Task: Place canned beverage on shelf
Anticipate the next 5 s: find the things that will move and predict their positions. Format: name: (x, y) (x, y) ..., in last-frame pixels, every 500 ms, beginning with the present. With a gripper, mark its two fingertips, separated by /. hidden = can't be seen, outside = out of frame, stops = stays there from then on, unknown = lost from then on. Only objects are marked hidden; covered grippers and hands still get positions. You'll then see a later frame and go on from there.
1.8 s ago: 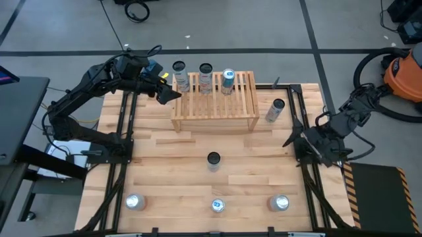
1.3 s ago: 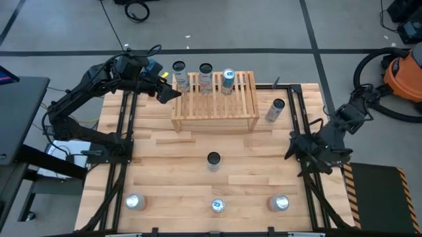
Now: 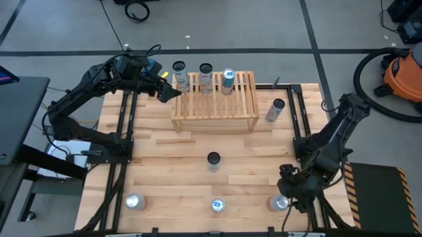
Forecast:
silver and orange beverage can: (278, 203) (278, 203) (278, 203) (278, 203) hidden hidden (253, 116) (251, 92) (246, 84) stops
robot's left gripper: (171, 87)/(181, 93) (171, 87)/(181, 93) (171, 87)/(181, 93) (171, 87)/(181, 93) (171, 87)/(181, 93) (171, 87)/(181, 94) (167, 92)/(178, 100) (171, 97)/(181, 107) (177, 103)/(185, 115) stops
robot's right gripper: (290, 207)/(281, 188) (287, 215)/(279, 195) (284, 215)/(278, 196) (282, 212)/(277, 197) (280, 203)/(275, 188) (266, 170)/(261, 154) (256, 126)/(253, 111) (256, 99)/(256, 85) (247, 92)/(248, 79) stops

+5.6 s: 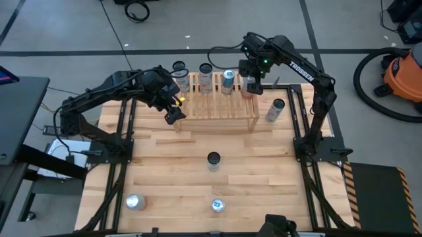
robot's right gripper: (247, 93)/(248, 78) (246, 87)/(246, 72) (243, 77)/(248, 62) (247, 75)/(256, 60) (254, 74)/(265, 60) (249, 84)/(261, 72) (246, 85)/(258, 74) (244, 87)/(257, 76) (245, 87)/(254, 77) (244, 88)/(250, 77) (245, 89)/(249, 77)

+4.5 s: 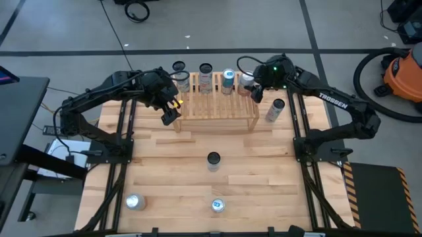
robot's left gripper: (173, 101)/(181, 116) (173, 101)/(181, 116) (173, 101)/(181, 116) (173, 101)/(181, 116) (173, 101)/(181, 116) (182, 95)/(190, 110) (165, 111)/(176, 124) (162, 124)/(170, 140) (152, 116)/(161, 133) (146, 121)/(152, 140) (140, 141)/(145, 157)
robot's right gripper: (244, 88)/(250, 77) (245, 89)/(249, 77) (246, 90)/(250, 77) (246, 91)/(252, 75) (248, 86)/(254, 70) (252, 89)/(258, 73) (251, 113)/(253, 95) (251, 122)/(252, 105) (244, 137)/(243, 120) (243, 145)/(240, 127) (241, 142)/(240, 125)

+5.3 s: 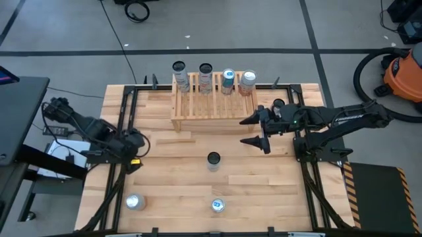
silver and orange beverage can: (136, 202) (136, 202) (136, 202) (136, 202) (136, 202) (136, 202) (136, 202) (138, 202) (139, 203) (141, 203) (154, 195)
robot's left gripper: (137, 150)/(142, 166) (137, 150)/(143, 165) (141, 162)/(146, 176) (133, 176)/(137, 193) (130, 189)/(136, 205) (131, 190)/(138, 207) (130, 196)/(138, 212) (131, 197)/(138, 211) (132, 198)/(138, 212) (134, 199)/(138, 212) (147, 194)/(150, 208)

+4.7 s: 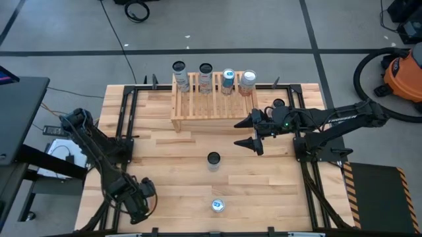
silver and orange beverage can: (142, 203) (163, 189) (184, 174) (192, 161) (197, 156) (211, 153) (220, 154) (221, 153) stops
robot's left gripper: (138, 199)/(142, 212) (154, 189)/(156, 203) (177, 166)/(178, 180) (184, 148)/(183, 162) (192, 146)/(190, 161) (205, 142)/(202, 158) (215, 143)/(211, 158) (219, 141)/(215, 157) stops
robot's right gripper: (234, 143)/(234, 127) (236, 148)/(234, 131) (230, 156)/(227, 139) (218, 158)/(214, 141) (218, 156)/(212, 139) (219, 157)/(213, 140) (220, 158)/(213, 141) (222, 161)/(214, 145) stops

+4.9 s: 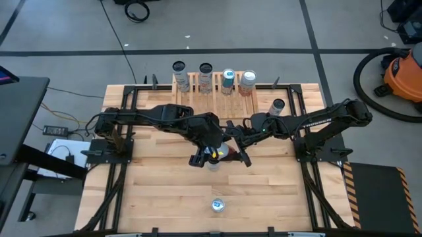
silver and orange beverage can: (223, 151) (223, 151) (223, 151) (224, 151) (224, 151) (224, 151) (224, 151) (224, 150) (223, 149) (223, 146) (229, 143)
robot's left gripper: (219, 142)/(215, 157) (220, 140)/(215, 156) (220, 138)/(216, 154) (221, 138)/(216, 154) (222, 139)/(217, 155) (222, 140)/(217, 156) (221, 143)/(216, 159) (221, 139)/(217, 155) (221, 139)/(217, 155) (221, 135)/(217, 155) (229, 134)/(226, 153)
robot's right gripper: (220, 160)/(214, 146) (220, 160)/(214, 145) (220, 160)/(214, 145) (219, 156)/(215, 141) (220, 157)/(216, 142) (220, 157)/(216, 142) (220, 156)/(216, 141) (220, 157)/(216, 142) (219, 156)/(216, 141) (218, 151)/(216, 136) (226, 152)/(223, 136)

